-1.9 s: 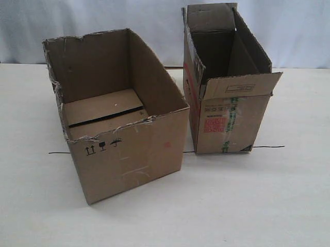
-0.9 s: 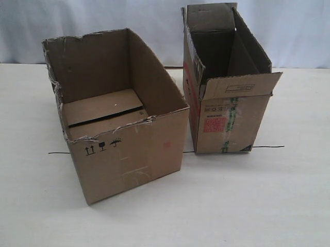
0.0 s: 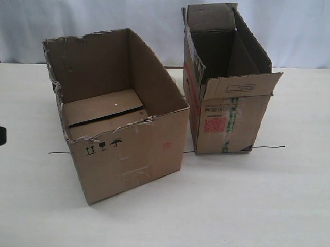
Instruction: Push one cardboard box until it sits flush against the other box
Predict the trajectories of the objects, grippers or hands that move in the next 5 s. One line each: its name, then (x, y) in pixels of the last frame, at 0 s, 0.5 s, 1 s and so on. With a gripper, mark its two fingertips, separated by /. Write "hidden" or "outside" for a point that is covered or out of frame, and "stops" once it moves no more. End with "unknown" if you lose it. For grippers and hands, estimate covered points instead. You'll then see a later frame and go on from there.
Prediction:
wide open cardboard box: (115, 113) (115, 113) (115, 113) (115, 113) (115, 113) (115, 113) (115, 111) (112, 100) (110, 96) (109, 95) (109, 94)
robot's left gripper: (3, 139)/(3, 139) (59, 194)/(59, 194) (105, 179)/(105, 179) (145, 150)/(145, 150) (131, 180)/(131, 180) (126, 170)/(126, 170) (122, 162)/(122, 162) (119, 139)/(119, 139) (117, 128)/(117, 128) (115, 107)/(115, 107) outside

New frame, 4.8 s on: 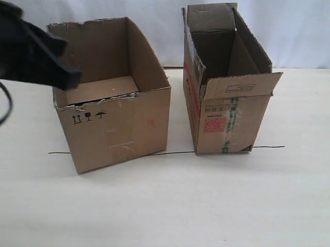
wide open cardboard box: (109, 94) (109, 94) (109, 94) (109, 94) (111, 93) (121, 90) (131, 89) (135, 89) (139, 88) (142, 88) (143, 88)
robot's left gripper: (47, 42)/(47, 42) outside (4, 96)/(4, 96) (34, 86)/(34, 86) (63, 73)/(63, 73) (77, 68)/(77, 68) (91, 69)/(91, 69) (101, 70)/(101, 70) (97, 69)/(97, 69) (67, 73)/(67, 73) (80, 97)/(80, 97)

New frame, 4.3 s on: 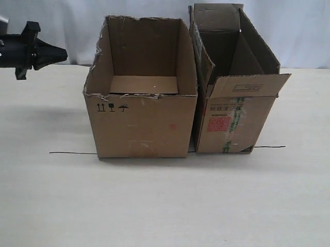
robot's left gripper: (69, 55)/(69, 55) (72, 97)/(72, 97) (95, 95)/(95, 95) (93, 93)/(93, 93) (3, 68)/(3, 68) (31, 135)/(31, 135) outside outside outside outside outside

